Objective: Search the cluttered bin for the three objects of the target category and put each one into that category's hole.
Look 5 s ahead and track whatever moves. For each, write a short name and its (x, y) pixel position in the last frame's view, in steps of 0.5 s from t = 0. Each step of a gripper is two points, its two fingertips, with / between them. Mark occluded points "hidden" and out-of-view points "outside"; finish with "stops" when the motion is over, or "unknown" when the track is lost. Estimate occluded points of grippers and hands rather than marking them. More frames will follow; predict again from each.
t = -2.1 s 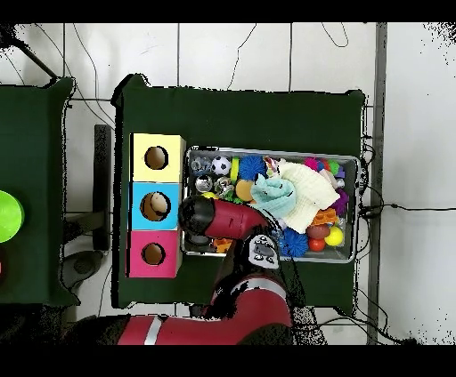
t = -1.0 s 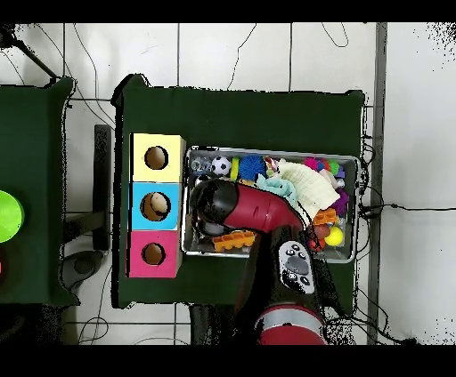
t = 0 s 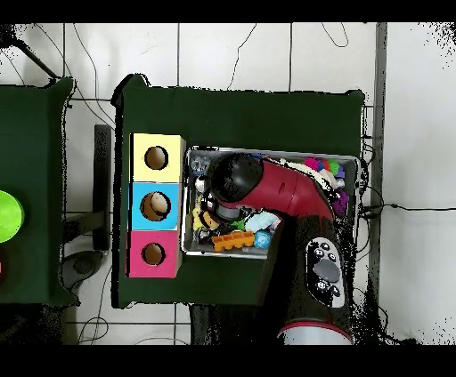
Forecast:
gripper: (225, 213)/(227, 213) (220, 202)/(222, 202) (187, 201)/(189, 201) (162, 213)/(164, 213) (162, 216)/(164, 216) (166, 224)/(168, 225) (167, 230)/(169, 230) (173, 230)/(174, 230) (178, 240)/(179, 240) (176, 253)/(178, 253) (174, 255)/(176, 255)

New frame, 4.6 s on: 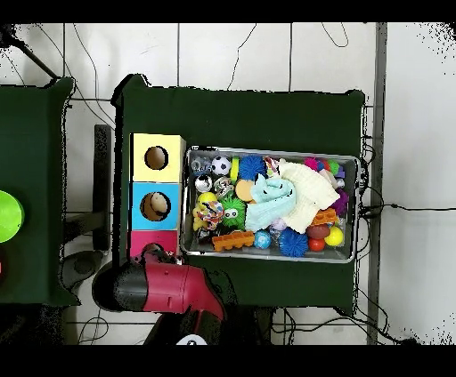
gripper: (175, 255)/(177, 255) (173, 254)/(174, 255) (162, 252)/(164, 252) (156, 251)/(158, 251) (151, 252)/(165, 254) (151, 252)/(165, 253) (151, 251)/(164, 253) (158, 251)/(159, 251) (160, 251)/(161, 251) (154, 247)/(166, 249) (156, 236)/(171, 239)

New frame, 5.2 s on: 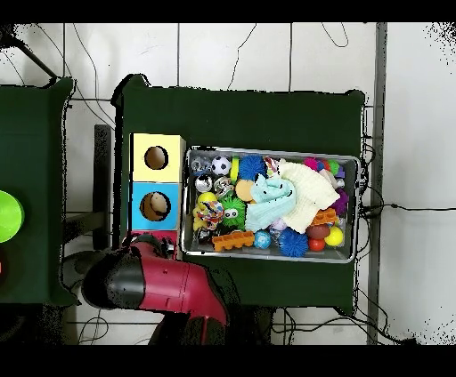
gripper: (156, 234)/(171, 237) (155, 232)/(171, 235) (173, 215)/(189, 219) (201, 186)/(217, 191) (215, 165)/(230, 170) (226, 165)/(240, 170) (225, 169)/(239, 174) (218, 168)/(231, 173) (214, 168)/(228, 172) (210, 169)/(223, 173) (203, 172)/(217, 176)

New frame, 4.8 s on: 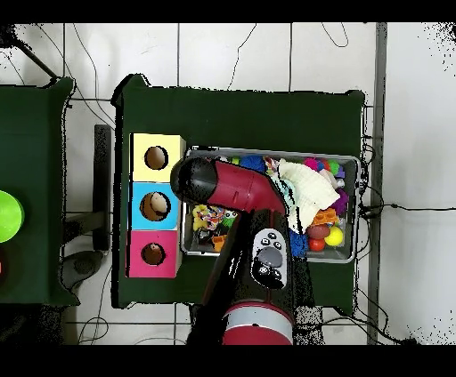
gripper: (205, 170)/(219, 174) (204, 177)/(218, 180) (206, 183)/(220, 186) (207, 184)/(220, 186) (212, 191)/(226, 194) (214, 203)/(227, 206) (205, 210)/(218, 212) (199, 215)/(212, 217) (200, 214)/(213, 216) (207, 216)/(207, 216) (208, 214)/(208, 214)

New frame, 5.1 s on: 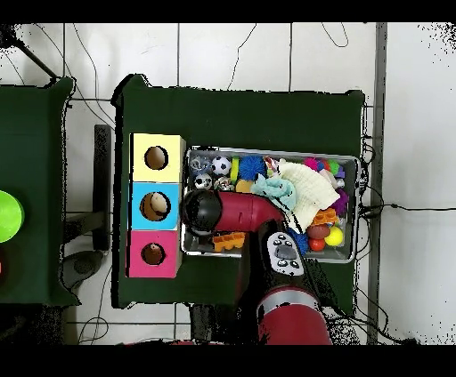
polka-dot cloth: hidden hidden (245, 191) (234, 179) (230, 174) stops
gripper: (209, 212)/(209, 212) (235, 195)/(235, 195) (261, 174)/(275, 178) (264, 166)/(278, 170) (251, 166)/(266, 169) (248, 163)/(263, 166) (231, 172)/(246, 174) (214, 177)/(229, 178) (200, 180)/(214, 180) (194, 185)/(208, 185) (201, 186)/(215, 186)

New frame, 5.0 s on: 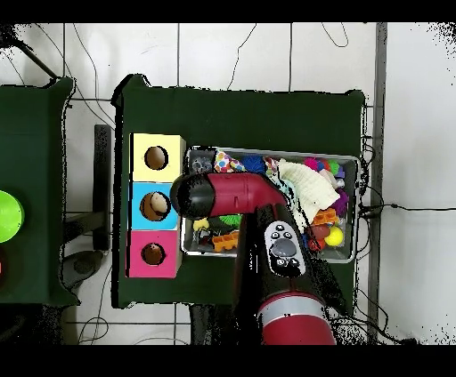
gripper: (200, 186)/(214, 186) (204, 190)/(218, 190) (205, 199)/(219, 199) (202, 205)/(215, 205) (202, 207)/(215, 206) (204, 211)/(217, 211) (207, 212)/(220, 212) (214, 213)/(227, 213) (211, 213)/(224, 213) (205, 214)/(217, 214) (204, 214)/(217, 214)

